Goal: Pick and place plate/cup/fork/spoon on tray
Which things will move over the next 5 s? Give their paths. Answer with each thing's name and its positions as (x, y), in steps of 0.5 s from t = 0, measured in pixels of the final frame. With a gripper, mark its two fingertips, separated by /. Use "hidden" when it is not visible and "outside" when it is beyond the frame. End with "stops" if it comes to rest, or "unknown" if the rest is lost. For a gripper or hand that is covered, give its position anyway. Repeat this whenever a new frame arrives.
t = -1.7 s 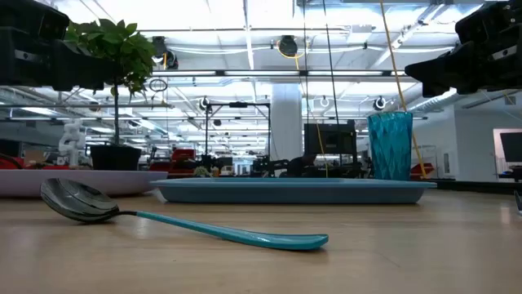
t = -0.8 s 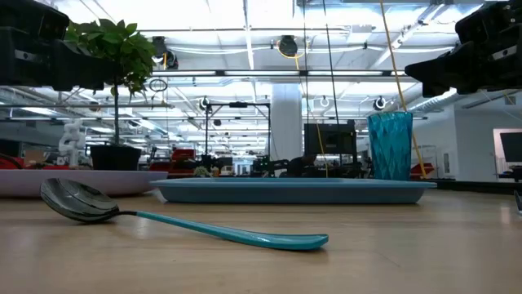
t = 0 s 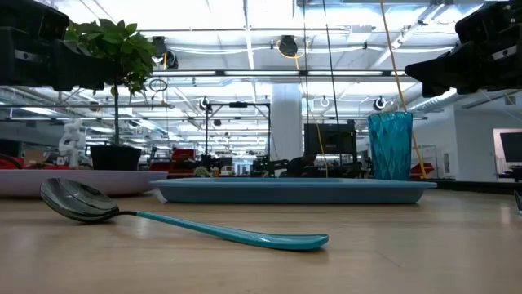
teal faceted cup: (391, 149) (391, 149) (391, 149) (391, 149) (391, 149) (391, 149) (391, 149) (391, 149) (391, 149) (391, 149) (369, 133)
robot's left gripper: (121, 69)/(120, 69) (121, 69)/(120, 69) (121, 69)/(120, 69) (121, 69)/(120, 69) (121, 68)/(120, 68) (122, 56)/(121, 55) stops
robot's right gripper: (410, 80)/(410, 80) (410, 80)/(410, 80) (410, 80)/(410, 80) (405, 22)/(405, 22) outside (358, 6)/(358, 6) (372, 65)/(372, 65) (380, 84)/(380, 85) (395, 110)/(391, 111) (392, 120)/(388, 118) (378, 105)/(378, 105)

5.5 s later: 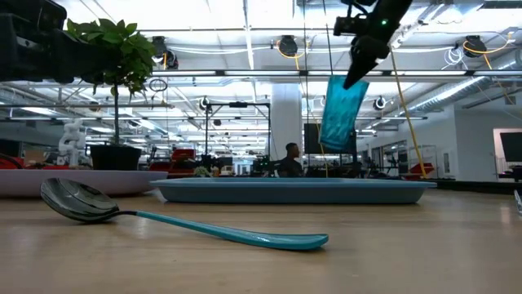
teal faceted cup: (342, 113) (327, 132) (328, 140) (329, 146) (326, 153) stops
robot's left gripper: (122, 56)/(121, 55) (122, 56)/(121, 56) (125, 59)/(124, 59) (125, 59)/(124, 59) (125, 59)/(124, 59) (125, 59)/(124, 58) (125, 54)/(124, 53) (124, 28)/(122, 27) outside (108, 10)/(104, 6) (21, 119)/(16, 118)
robot's right gripper: (346, 85)/(346, 85) (328, 108)/(328, 108) (331, 113)/(331, 113) (333, 119)/(333, 119) (326, 126)/(326, 126) (320, 124)/(321, 123) (315, 107)/(316, 104) (321, 60)/(324, 62) (343, 72)/(341, 77) (351, 81)/(348, 89) (344, 70)/(342, 80)

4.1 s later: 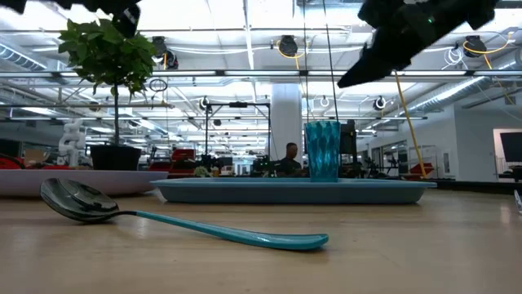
lavender plate: (72, 182) (73, 182) (74, 182) (75, 182) (76, 182) (81, 161) (108, 121) (170, 84) (232, 86) (263, 126) (281, 165)
robot's left gripper: outside (80, 30)/(76, 26) (25, 125)/(19, 124) (50, 164)/(25, 169) (34, 187)/(19, 192) (25, 178)/(24, 178) (61, 110)/(60, 110) (127, 75)/(126, 76) (192, 82)/(192, 83) (238, 142)/(237, 143) (249, 180)/(249, 181)
robot's right gripper: (347, 78)/(343, 82) (348, 77)/(346, 86) (343, 71)/(341, 79) (336, 62)/(334, 69) (335, 67)/(333, 72) (335, 65)/(333, 70) (335, 65)/(332, 68) (342, 37)/(343, 40) (350, 19)/(353, 21) stops

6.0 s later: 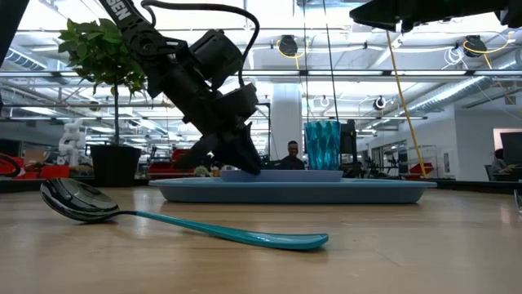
orange-handled fork: (520, 204) (520, 204) (520, 204) (520, 204) (520, 204) (520, 204) hidden (498, 216) (432, 165) (366, 115) (320, 134)
robot's left gripper: (263, 169)/(259, 174) (270, 147)/(267, 155) (266, 57)/(264, 51) (263, 2)/outside outside outside outside outside outside outside (208, 44)/(214, 43)
robot's right gripper: (351, 13)/(354, 17) (353, 35)/(355, 40) (380, 42)/(370, 58) outside/(487, 136) outside/(516, 136) outside outside outside outside (403, 105)/(402, 105) (335, 137)/(335, 137)

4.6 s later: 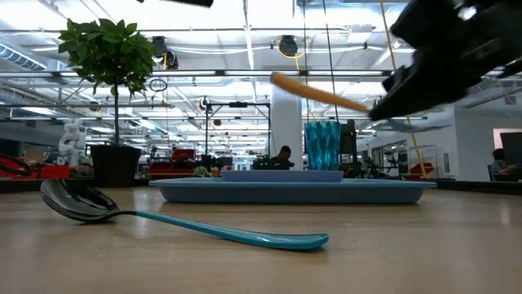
orange-handled fork: (352, 105) (312, 141) (288, 166) (289, 173) (291, 180) hidden hidden hidden hidden hidden hidden
robot's left gripper: (213, 2)/outside (209, 48)/(214, 47) (212, 52)/(217, 54) (213, 53)/(219, 55) (214, 52)/(220, 54) (219, 46)/(225, 47) (227, 40)/(232, 37) outside (185, 64)/(165, 48) (145, 188)/(118, 201) (148, 229)/(108, 249)
robot's right gripper: (380, 110)/(379, 111) (329, 147)/(329, 147) (313, 175)/(312, 175) (314, 177)/(313, 177) (318, 182)/(317, 181) (316, 173)/(315, 173) (345, 124)/(343, 125) (374, 101)/(370, 104) (377, 80)/(373, 84) (382, 110)/(377, 114) (379, 115)/(374, 118)

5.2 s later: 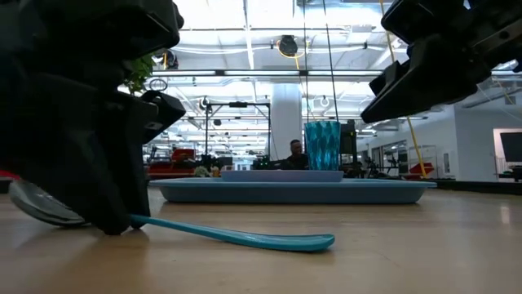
teal-handled spoon: (162, 221) (188, 180) (224, 55) (241, 38) (254, 52) (253, 67) (253, 89) (254, 112) (260, 99) (269, 69) (275, 47)
robot's left gripper: (144, 239)/(126, 247) (177, 189)/(176, 190) (226, 55)/(226, 55) (251, 34)/(252, 33) (267, 51)/(267, 51) (268, 61)/(269, 61) (279, 51)/(285, 48) (290, 94)/(298, 86) (299, 81)/(300, 81) (274, 29)/(274, 28) (289, 11)/(290, 11)
robot's right gripper: (377, 111)/(372, 114) (368, 105)/(363, 108) (352, 109)/(350, 112) (328, 65)/(327, 70) (326, 25)/(325, 38) (316, 30)/(316, 32) (305, 63)/(305, 63) (299, 64)/(299, 64) (299, 64)/(299, 65) (315, 32)/(314, 40) (311, 50)/(314, 54)

